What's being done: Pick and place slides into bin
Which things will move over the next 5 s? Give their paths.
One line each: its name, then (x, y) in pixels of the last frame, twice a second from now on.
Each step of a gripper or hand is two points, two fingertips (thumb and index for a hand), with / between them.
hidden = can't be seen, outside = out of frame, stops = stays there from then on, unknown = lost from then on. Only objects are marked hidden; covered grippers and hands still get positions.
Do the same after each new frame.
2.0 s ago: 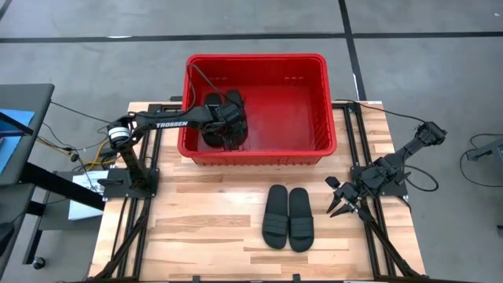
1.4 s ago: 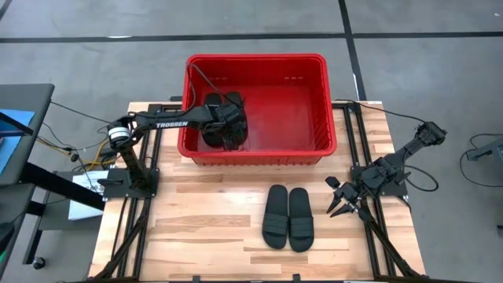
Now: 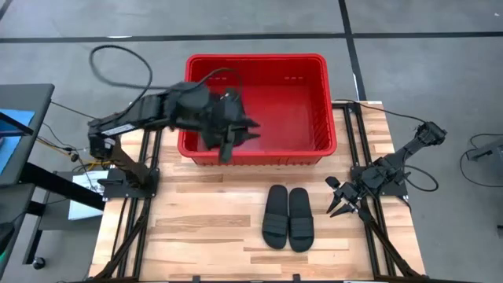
robot's left gripper: (260, 126)/(260, 134) (256, 165)/(257, 173) (238, 181)/(238, 186) (217, 191)/(215, 196) (209, 184)/(208, 189) (210, 175)/(210, 180) (211, 177)/(210, 182) stops
robot's right gripper: (330, 217)/(327, 214) (330, 217)/(327, 214) (330, 217)/(327, 214) (328, 215)/(326, 212) (327, 212)/(325, 210) (329, 192)/(326, 190) (316, 193)/(316, 190) (299, 197)/(298, 194) (290, 194)/(290, 191) (283, 193)/(284, 190) (284, 190)/(284, 187)

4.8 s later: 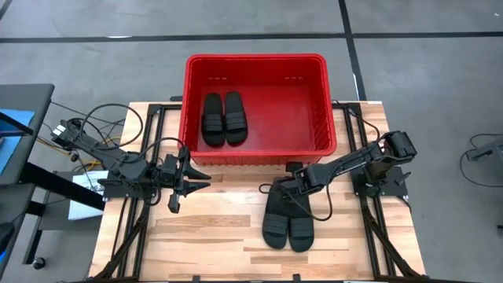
black slide sandal: (276, 217) (276, 217) (276, 217) (276, 216) (276, 216) (276, 216) (276, 218) (276, 217) (271, 209) (263, 162) (262, 105)
robot's right gripper: (283, 192)/(283, 189) (284, 191)/(284, 186) (281, 189)/(282, 179) (281, 192)/(282, 182) (282, 188)/(282, 188) (280, 190)/(280, 190) (275, 188)/(275, 188) (271, 190)/(271, 190) (271, 178)/(271, 178) (275, 128)/(275, 128) (277, 73)/(277, 73)

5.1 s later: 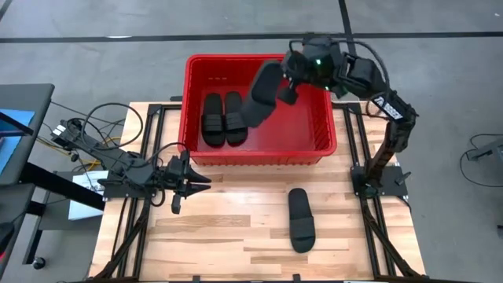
black slide sandal: (262, 94) (264, 99) (267, 105) (270, 110) (267, 117) (266, 123) stops
human hand: outside outside outside (303, 269)/(303, 252) (297, 269)/(299, 253) (292, 267)/(295, 250) (289, 262)/(291, 244) (288, 260)/(288, 240) outside outside outside
robot's left gripper: (212, 182)/(211, 187) (206, 162)/(207, 166) (196, 141)/(198, 145) (192, 134)/(194, 138) stops
robot's right gripper: (278, 65)/(278, 65) (275, 62)/(275, 62) (272, 77)/(272, 77) (271, 84)/(271, 84) (268, 91)/(268, 91) (265, 99)/(265, 99) (266, 99)/(266, 98) (265, 100)/(265, 96) (266, 88)/(267, 84) (278, 79)/(279, 73) (302, 106)/(303, 101)

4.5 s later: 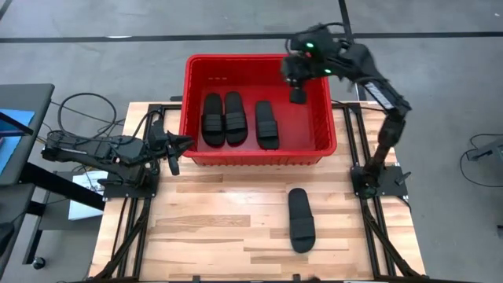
robot's right gripper: (278, 79)/(279, 73) (302, 106)/(303, 101) (311, 135)/(311, 129) (323, 157)/(323, 152) (318, 185)/(318, 180) (313, 188)/(314, 183) (310, 192)/(311, 187) (306, 195)/(306, 191) (300, 195)/(301, 191) (298, 192)/(300, 185) (299, 194)/(301, 186)

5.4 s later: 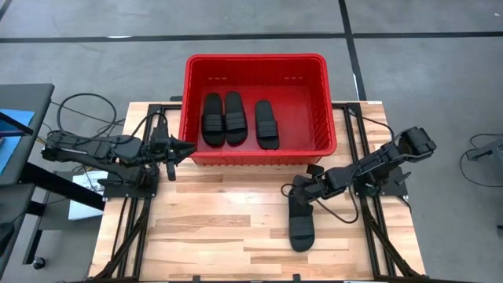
black slide sandal: (301, 220) (301, 223) (301, 228) (297, 214) (290, 189) (293, 144) (298, 94) (296, 101) (294, 109) (292, 117) (290, 121)
robot's left gripper: (197, 145)/(198, 149) (196, 145)/(197, 149) (196, 145)/(197, 149) (196, 145)/(197, 149) (196, 146)/(197, 149) (200, 148)/(201, 152) (200, 148)/(201, 152) (179, 122)/(181, 125) (167, 115)/(170, 119) stops
robot's right gripper: (300, 193)/(301, 192) (302, 194)/(302, 194) (302, 200)/(302, 200) (294, 191)/(294, 191) (286, 163)/(286, 163) (297, 99)/(297, 99) (307, 63)/(307, 63) (293, 73)/(293, 73) (290, 83)/(290, 83) (287, 92)/(287, 92) (284, 95)/(284, 95)

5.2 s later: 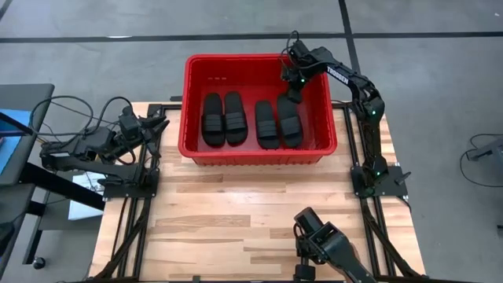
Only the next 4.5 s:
robot's left gripper: (168, 117)/(171, 120) (168, 117)/(171, 120) (168, 117)/(171, 120) (168, 117)/(171, 120) (170, 120)/(172, 123) (159, 124)/(160, 128) (178, 146)/(178, 150) (187, 155)/(186, 158) (188, 154)/(188, 157) (192, 159)/(191, 161)
robot's right gripper: (284, 96)/(284, 96) (283, 97)/(284, 95) (283, 95)/(284, 92) (276, 78)/(277, 74) (280, 57)/(282, 53) (296, 75)/(297, 71) (315, 133)/(315, 129) (319, 156)/(319, 153) (325, 192)/(323, 188) (327, 206)/(324, 202)

